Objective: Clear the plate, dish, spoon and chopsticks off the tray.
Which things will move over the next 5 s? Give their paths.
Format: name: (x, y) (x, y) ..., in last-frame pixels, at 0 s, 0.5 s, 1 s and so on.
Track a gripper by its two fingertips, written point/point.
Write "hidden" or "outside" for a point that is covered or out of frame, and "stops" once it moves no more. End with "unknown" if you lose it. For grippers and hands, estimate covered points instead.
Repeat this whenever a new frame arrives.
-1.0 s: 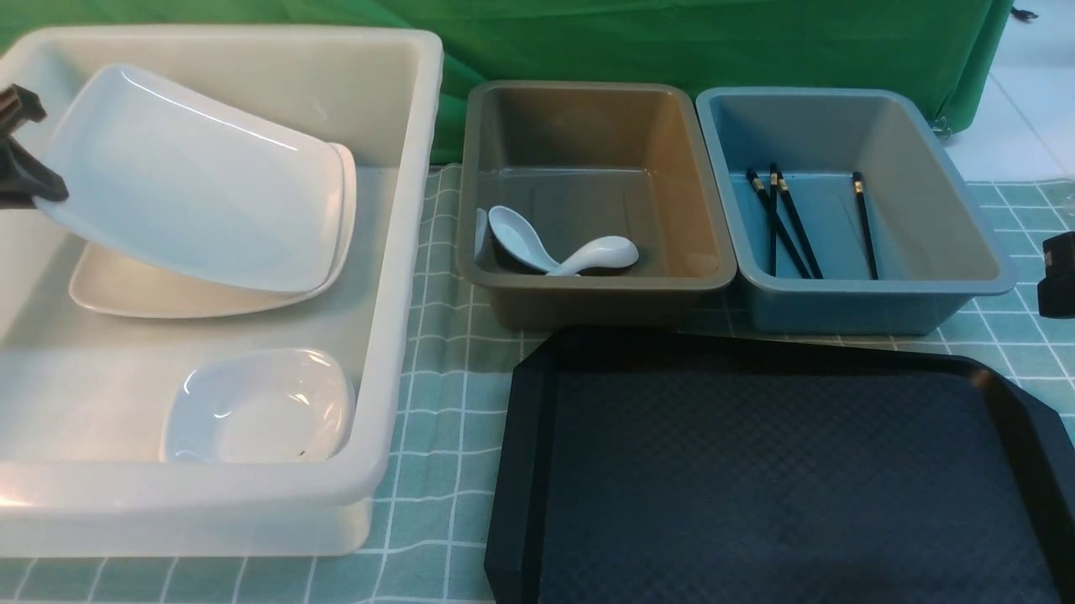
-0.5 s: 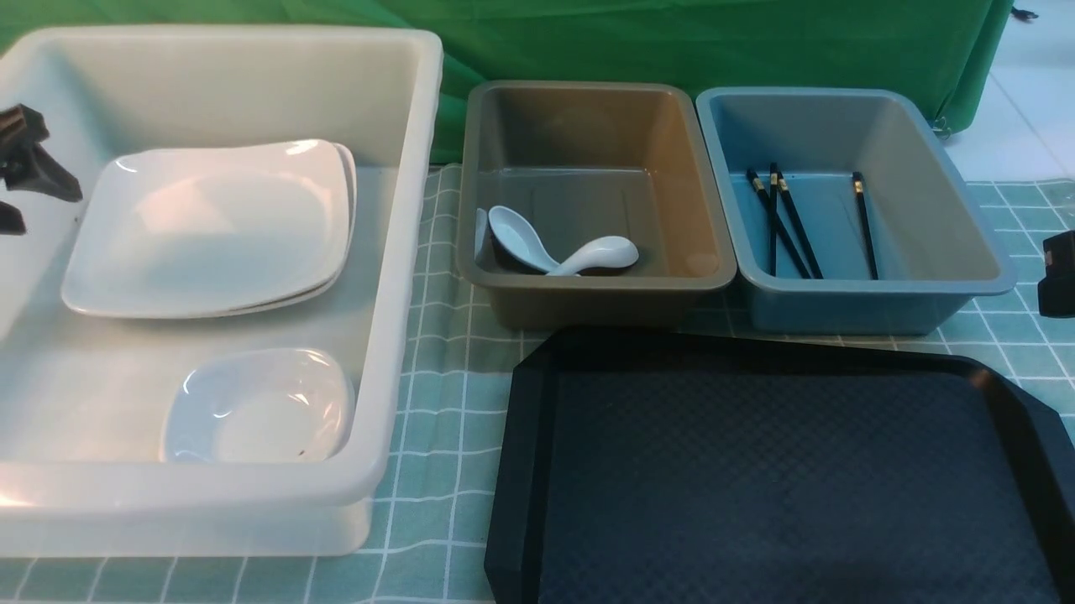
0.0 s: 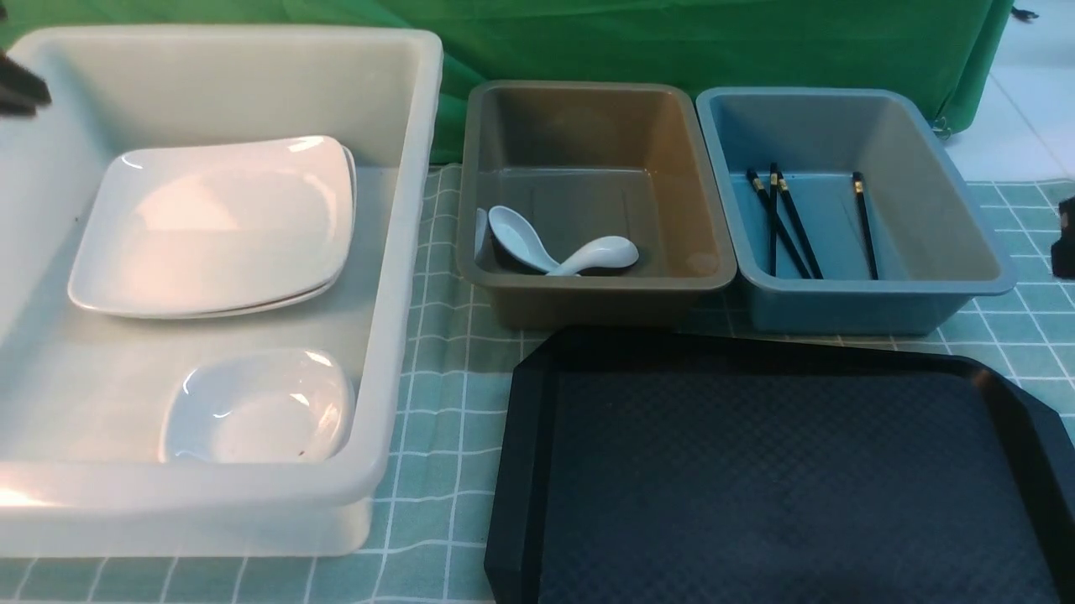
robot's left gripper: (32, 96)/(41, 90) outside outside (19, 286)/(20, 286) (16, 299)/(18, 299) (29, 330)/(31, 331) outside outside (4, 552)/(7, 551) stops
robot's right gripper: (1073, 219)/outside outside outside outside outside stops

